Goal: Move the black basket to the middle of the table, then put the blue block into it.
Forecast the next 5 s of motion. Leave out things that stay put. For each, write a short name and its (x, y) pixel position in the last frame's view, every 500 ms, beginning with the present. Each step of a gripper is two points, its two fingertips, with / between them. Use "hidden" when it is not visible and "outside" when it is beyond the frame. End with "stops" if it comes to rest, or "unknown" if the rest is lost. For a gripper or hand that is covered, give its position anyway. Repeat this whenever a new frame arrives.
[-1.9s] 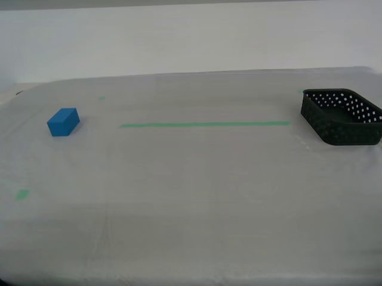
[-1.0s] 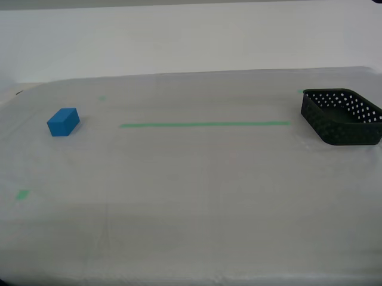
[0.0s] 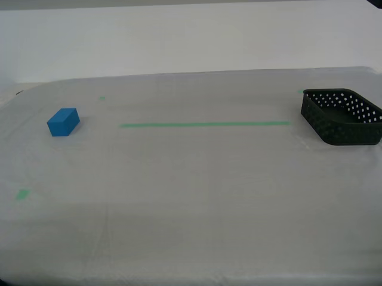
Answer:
right gripper: outside outside (379, 39)/(381, 39) (376, 39)/(381, 39) (373, 37)/(381, 38) (364, 60)/(381, 61) (355, 84)/(381, 84) (348, 102)/(379, 101) (345, 112)/(376, 111) (346, 116)/(375, 116) (350, 117)/(372, 115)

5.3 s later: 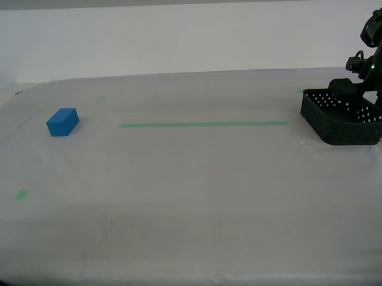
black perforated basket: (342, 116) (342, 116) (341, 115) (338, 114) (333, 102) (317, 93) (289, 89) (272, 74) (260, 52) (247, 40) (222, 41)
right gripper: (353, 116)/(368, 115) (359, 116)/(363, 115) (359, 116)/(362, 115) (356, 114)/(359, 114) (351, 103)/(354, 102) (336, 93)/(339, 93) (310, 90)/(313, 89) (294, 72)/(297, 72) (284, 49)/(287, 48) (273, 33)/(276, 33) (251, 35)/(254, 35)

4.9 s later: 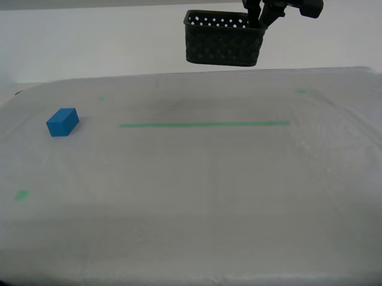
black perforated basket: (224, 38) (208, 65) (202, 81) (206, 93) (210, 100) (211, 101) (212, 102) (212, 105) (212, 110) (212, 116) (212, 117)
right gripper: (253, 32)/(256, 32) (237, 60)/(240, 60) (230, 78)/(233, 78) (232, 92)/(235, 92) (235, 98)/(238, 98) (236, 99)/(239, 99) (237, 99)/(240, 99) (234, 98)/(242, 100) (228, 96)/(245, 100) (222, 95)/(248, 101) (219, 95)/(249, 100)

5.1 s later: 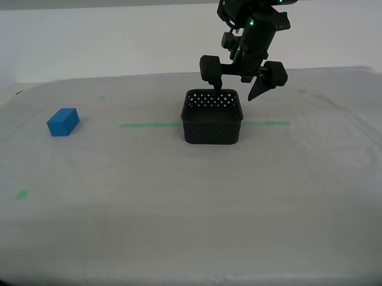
right gripper: (218, 95)/(249, 100) (217, 81)/(251, 83) (236, 58)/(273, 56) (262, 42)/(302, 38) (292, 43)/(334, 39) (320, 52)/(365, 48) (330, 57)/(372, 54) (324, 73)/(363, 71) (318, 83)/(354, 81) stops

